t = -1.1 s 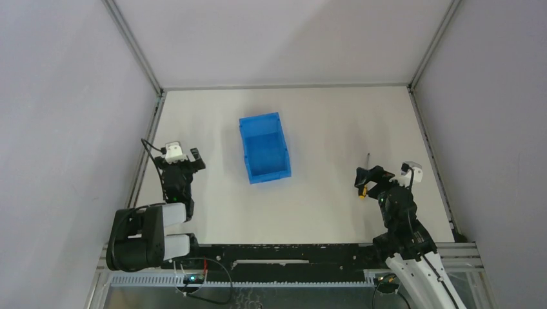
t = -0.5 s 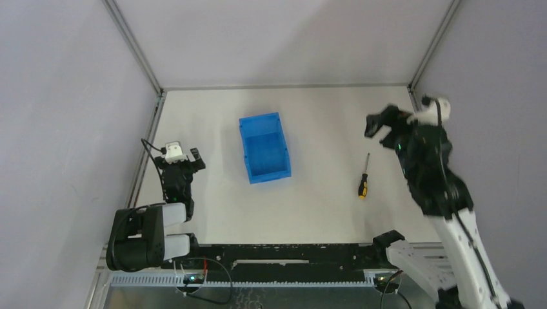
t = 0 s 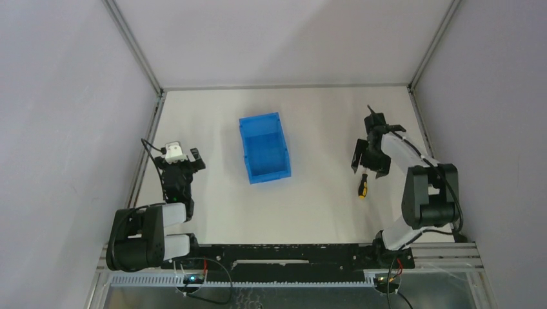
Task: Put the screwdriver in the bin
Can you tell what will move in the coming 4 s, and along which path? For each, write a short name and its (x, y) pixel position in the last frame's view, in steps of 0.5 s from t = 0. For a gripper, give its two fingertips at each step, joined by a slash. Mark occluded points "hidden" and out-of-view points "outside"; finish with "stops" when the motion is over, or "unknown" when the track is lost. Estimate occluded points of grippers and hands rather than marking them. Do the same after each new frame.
black and yellow screwdriver: (365, 177) (364, 172) (369, 121) (261, 130) (267, 153) stops
right gripper: (354, 172)/(376, 178) (360, 176)/(367, 178) (363, 128)/(371, 129) (259, 136)/(266, 134) (265, 156)/(272, 153) (261, 153)/(275, 149) (261, 145)/(285, 141) (304, 159)/(323, 160) (334, 187)/(349, 192)

